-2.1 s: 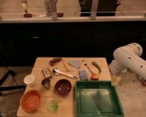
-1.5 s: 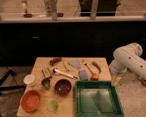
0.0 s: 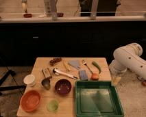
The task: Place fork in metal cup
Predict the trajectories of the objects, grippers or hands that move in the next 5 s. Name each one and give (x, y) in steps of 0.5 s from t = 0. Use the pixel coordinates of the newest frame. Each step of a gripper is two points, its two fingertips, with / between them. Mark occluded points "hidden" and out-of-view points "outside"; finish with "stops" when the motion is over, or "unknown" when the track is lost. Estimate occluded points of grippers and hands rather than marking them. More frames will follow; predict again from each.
robot's right gripper: (113, 85)/(109, 68) (110, 84)/(106, 68) (103, 77)/(102, 63) (101, 77)/(102, 64) (100, 76)/(101, 63) (95, 76)/(95, 62) (93, 75)/(92, 61) (91, 74)/(89, 62) (91, 75)/(89, 62) (89, 73)/(86, 61) (88, 72)/(85, 60)

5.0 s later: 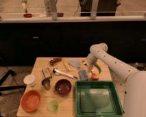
metal fork: (87, 66) (87, 66) (87, 66) (87, 66) (87, 66) (87, 66) (87, 66) (87, 67) (86, 69) (85, 69) (81, 68)
robot's right gripper: (88, 72)/(85, 60) (88, 73)/(86, 61) (88, 73)/(87, 62) (88, 73)/(87, 63) (89, 74)/(87, 64) (89, 74)/(87, 64) (90, 75)/(87, 65) (89, 72)/(89, 68) (89, 70)/(89, 69) (89, 70)/(89, 69) (86, 68)/(85, 67)

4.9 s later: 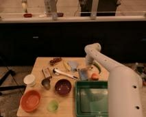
metal fork: (83, 69) (75, 64) (71, 66) (66, 69) (62, 70) (61, 71) (61, 71) (61, 71) (60, 70) (56, 69) (53, 70)
robot's right gripper: (87, 69)/(87, 68) (80, 63)/(80, 62) (78, 63)/(77, 63) (73, 66)/(73, 65) (66, 67)/(66, 67) (65, 68)/(64, 67) (65, 68)/(64, 67) (65, 68)/(64, 67) (64, 67)/(63, 67) (61, 66)/(60, 65) (57, 65)/(57, 65)

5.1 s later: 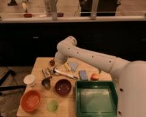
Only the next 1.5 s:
metal fork: (52, 70) (51, 73) (49, 75) (48, 78)
robot's right gripper: (57, 66)/(56, 65) (53, 68)/(53, 67) (52, 70)/(51, 69) (52, 72)/(52, 72)

